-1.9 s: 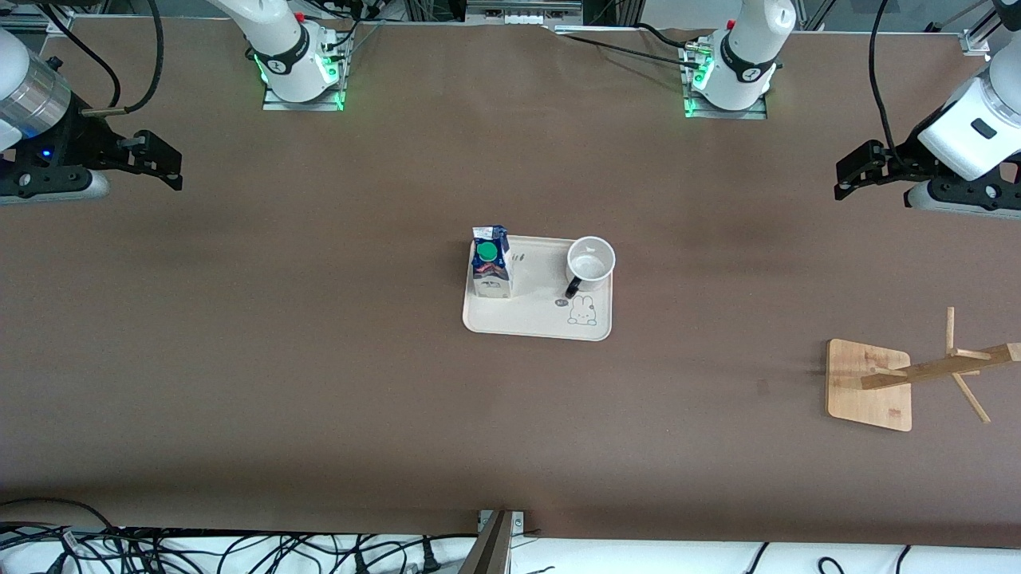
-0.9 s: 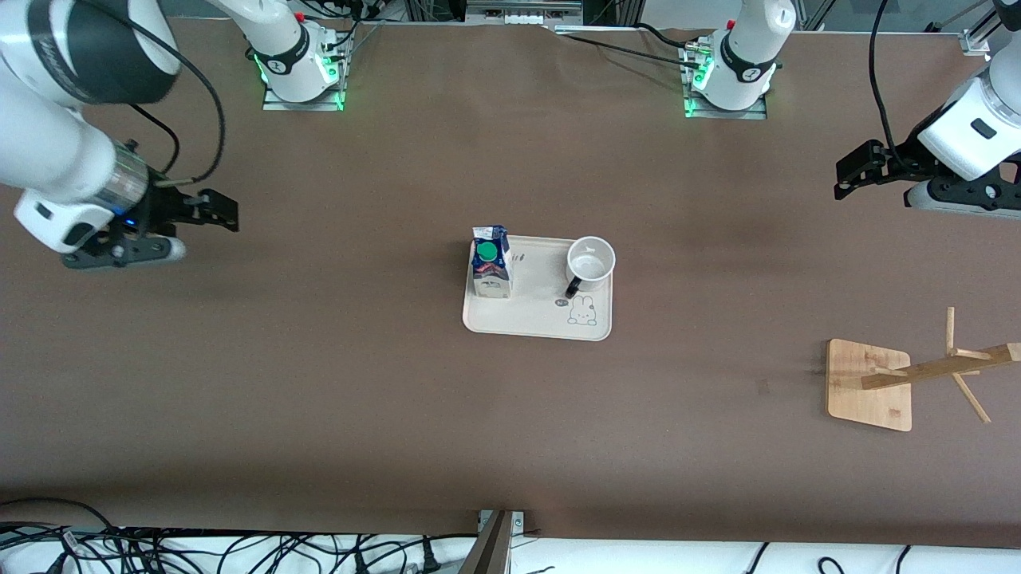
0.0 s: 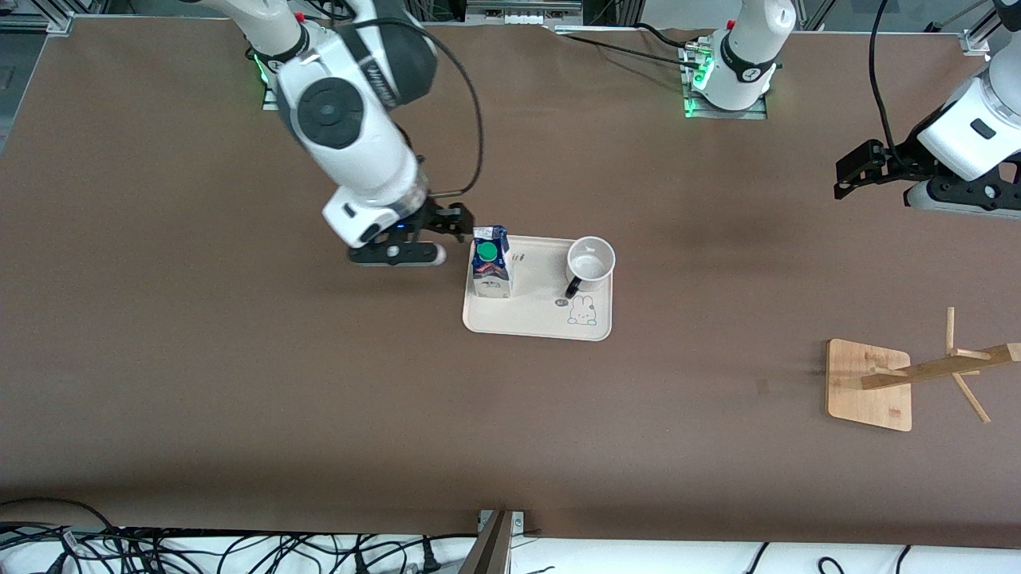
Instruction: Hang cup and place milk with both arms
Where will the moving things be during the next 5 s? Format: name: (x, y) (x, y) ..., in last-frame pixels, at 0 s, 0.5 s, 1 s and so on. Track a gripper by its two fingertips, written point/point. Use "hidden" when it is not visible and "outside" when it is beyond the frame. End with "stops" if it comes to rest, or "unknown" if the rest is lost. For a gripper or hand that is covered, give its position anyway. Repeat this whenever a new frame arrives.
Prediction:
blue and white milk carton: (490, 262) (490, 262) (490, 262) (490, 263) (410, 267) (311, 274) (270, 281) (265, 286) stops
robot's left gripper: (838, 194)/(900, 201) (838, 193)/(901, 200) (839, 193)/(902, 200) (839, 193)/(902, 200) (837, 190)/(899, 197) (831, 192)/(893, 199) (805, 181)/(866, 192) (684, 221)/(738, 237) (569, 245)/(614, 266) (546, 243)/(589, 259) (547, 243)/(577, 255)
robot's right gripper: (408, 237)/(459, 237) (459, 243)/(506, 245) (471, 252)/(509, 253) (483, 253)/(500, 254) (413, 243)/(432, 242) (277, 259)/(297, 256) (242, 273)/(261, 270) (244, 277)/(265, 274) (245, 280)/(270, 278) (228, 282)/(275, 276) (180, 253)/(235, 243)

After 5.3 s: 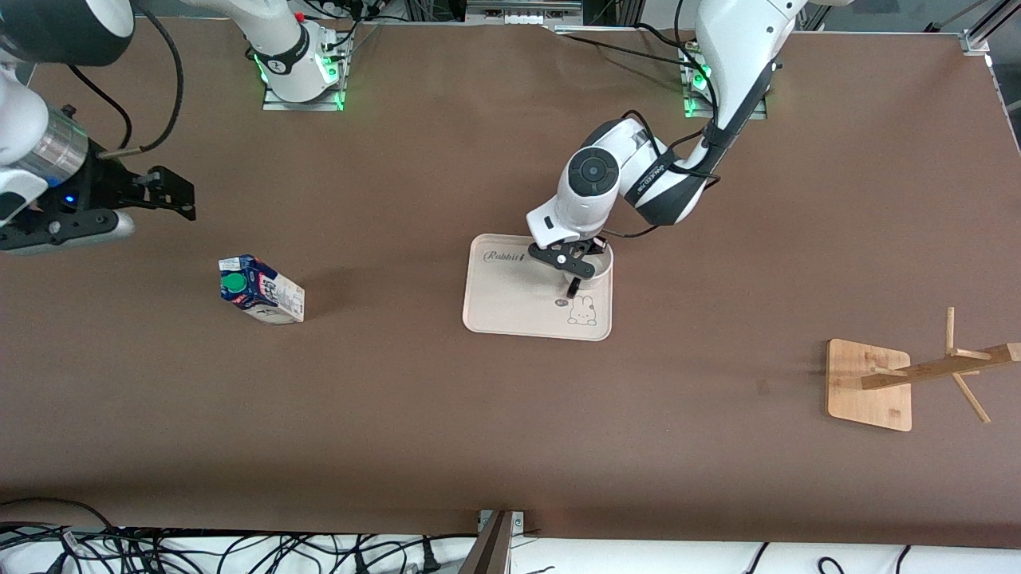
white smiley mug: (590, 263) (610, 281) (698, 315) (813, 334) (882, 322) (908, 314) (924, 315) (939, 316) (945, 349) (940, 377) (935, 366)
robot's left gripper: (556, 250)/(567, 254) (556, 265)/(559, 266) (675, 297)/(679, 298) (805, 321)/(809, 321) (869, 305)/(873, 306) (892, 296)/(896, 296) (909, 298)/(914, 298) (913, 301)/(917, 302) (941, 299)/(946, 300) (921, 295)/(966, 303) (895, 252)/(958, 265)

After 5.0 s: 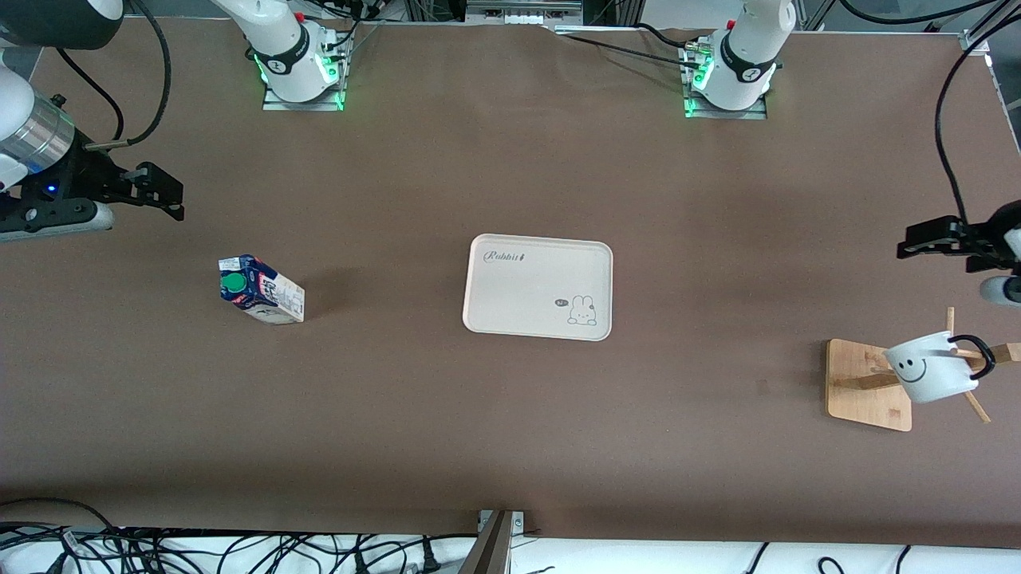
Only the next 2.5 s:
robot's left gripper: (903, 253)/(965, 266) (865, 247)/(927, 260) (856, 238)/(923, 247) (846, 201)/(908, 207) stops

